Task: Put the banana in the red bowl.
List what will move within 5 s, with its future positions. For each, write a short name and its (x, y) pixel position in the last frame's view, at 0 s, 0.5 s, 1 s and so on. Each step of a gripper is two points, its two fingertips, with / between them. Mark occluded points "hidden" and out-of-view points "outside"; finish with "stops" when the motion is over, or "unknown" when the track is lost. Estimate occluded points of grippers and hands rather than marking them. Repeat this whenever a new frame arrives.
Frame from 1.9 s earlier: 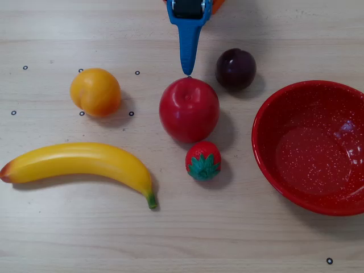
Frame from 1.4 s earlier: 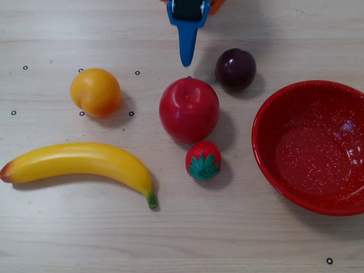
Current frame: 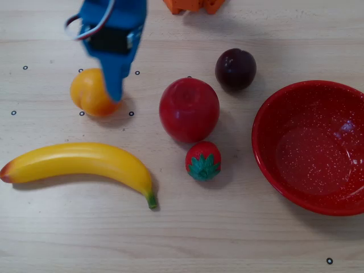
yellow banana: (81, 162) (81, 162) (81, 162) (81, 162) (81, 162) (81, 161) (82, 158) (83, 155) (79, 149) (69, 134) (83, 106)
blue robot gripper: (116, 100)/(121, 91) (97, 127)/(104, 107) (78, 154)/(88, 123) (60, 181)/(72, 139) (65, 187)/(75, 139) (70, 190)/(78, 138) (75, 182)/(78, 138) (80, 175)/(78, 138) (76, 167)/(77, 132) (64, 153)/(69, 119) (76, 127)/(86, 93)

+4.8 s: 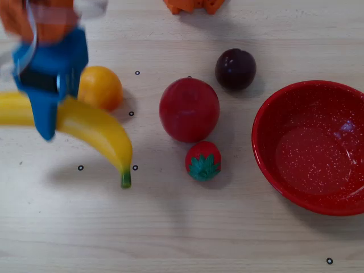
yellow banana: (57, 118) (122, 88) (267, 80) (331, 83) (342, 106) (344, 122) stops
blue robot gripper: (48, 138)/(60, 105) (117, 110)/(126, 74) (264, 105)/(249, 68) (333, 107)/(303, 76) (335, 117)/(306, 92) (308, 115)/(286, 91) (257, 91)/(244, 64) (205, 67)/(202, 36) (183, 68)/(184, 50) (182, 74)/(183, 66) (182, 73)/(182, 66)

